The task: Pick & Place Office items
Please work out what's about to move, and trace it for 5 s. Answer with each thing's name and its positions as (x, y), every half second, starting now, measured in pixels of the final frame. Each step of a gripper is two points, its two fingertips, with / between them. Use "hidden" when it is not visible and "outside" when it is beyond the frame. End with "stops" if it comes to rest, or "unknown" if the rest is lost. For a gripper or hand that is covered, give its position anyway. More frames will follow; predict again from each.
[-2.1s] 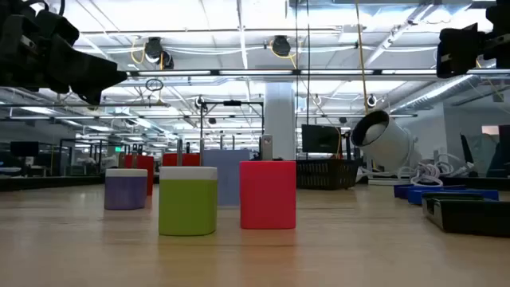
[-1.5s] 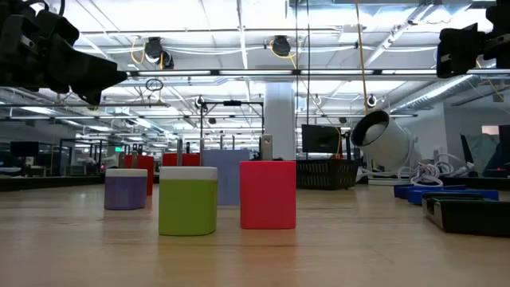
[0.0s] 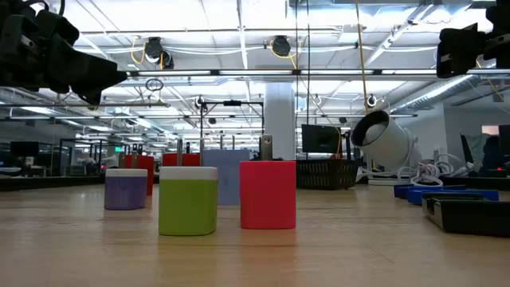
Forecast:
robot's left gripper: (127, 76)/(118, 67) (127, 76)/(118, 67) (128, 63)/(118, 54) (124, 32)/(113, 16) (127, 33)/(118, 14) (145, 53)/(138, 15) (149, 87)/(162, 64) (125, 132)/(153, 125) (118, 160)/(148, 159) stops

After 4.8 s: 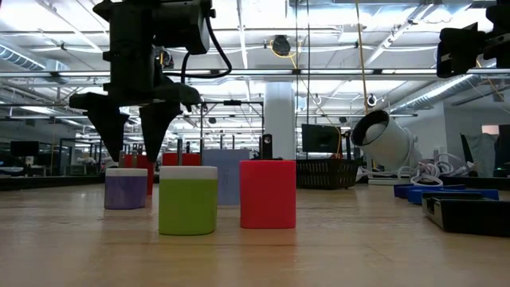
small red charger plug: (139, 175) (139, 175) (139, 174) (139, 172) (139, 170) (179, 117) (193, 100) (191, 103) (191, 103) (231, 87) hidden
robot's left gripper: (117, 162)/(149, 163) (117, 162)/(149, 163) (119, 162)/(147, 162) (126, 162)/(140, 162) (133, 156)/(144, 156) (174, 97)/(184, 95) (187, 94)/(195, 92) (187, 95)/(195, 93) (187, 95)/(196, 93) (244, 63)/(247, 54) outside

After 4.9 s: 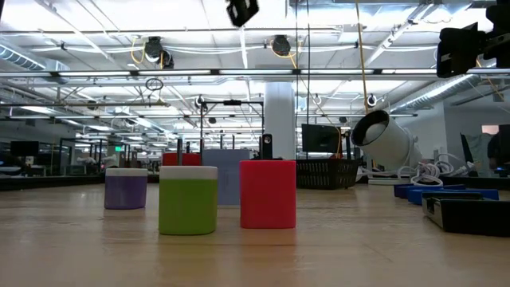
small red charger plug: hidden hidden hidden hidden (297, 1) (282, 20) (261, 48) (246, 78) (234, 116) (226, 147) (228, 154)
robot's left gripper: outside outside outside outside outside (274, 4)/outside (250, 44)/(258, 40) (237, 69)/(245, 65) (231, 122)/(238, 120) (225, 136)/(232, 135) (225, 143)/(232, 142)

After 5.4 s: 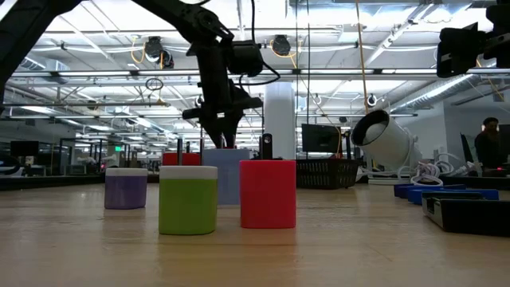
robot's left gripper: (225, 150)/(233, 149) (223, 155)/(231, 155) (223, 157)/(231, 157) (222, 161)/(231, 161) (222, 161)/(233, 161) (222, 162)/(232, 162) (227, 126)/(234, 124) (273, 22)/(279, 13) outside outside outside

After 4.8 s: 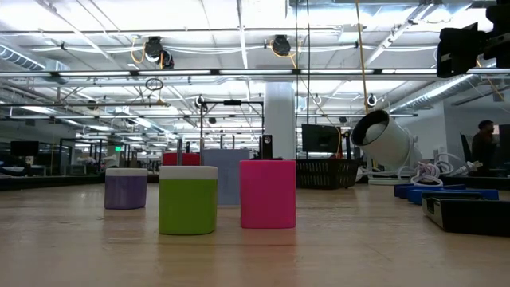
robot's left gripper: outside outside outside outside outside outside outside outside outside outside (298, 25)/(320, 1)

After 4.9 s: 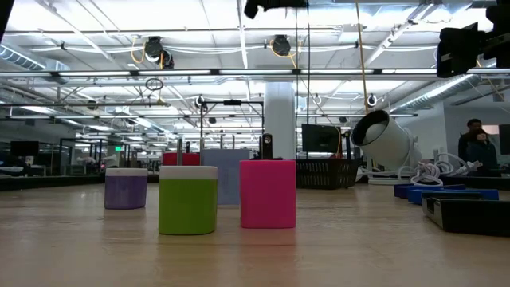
red charger plug: (182, 175) (182, 175) (182, 175) (182, 175) (181, 175) (180, 175) (180, 175) (180, 175) (182, 175) (203, 132) (227, 103)
robot's left gripper: (308, 4)/outside (224, 85)/(241, 72) (182, 99)/(199, 92) (163, 133)/(188, 129) (161, 155)/(183, 153) (166, 158)/(183, 157) (183, 174)/(199, 175) (178, 175)/(187, 175) (181, 175)/(189, 175) (200, 136)/(208, 133) (230, 96)/(238, 93)

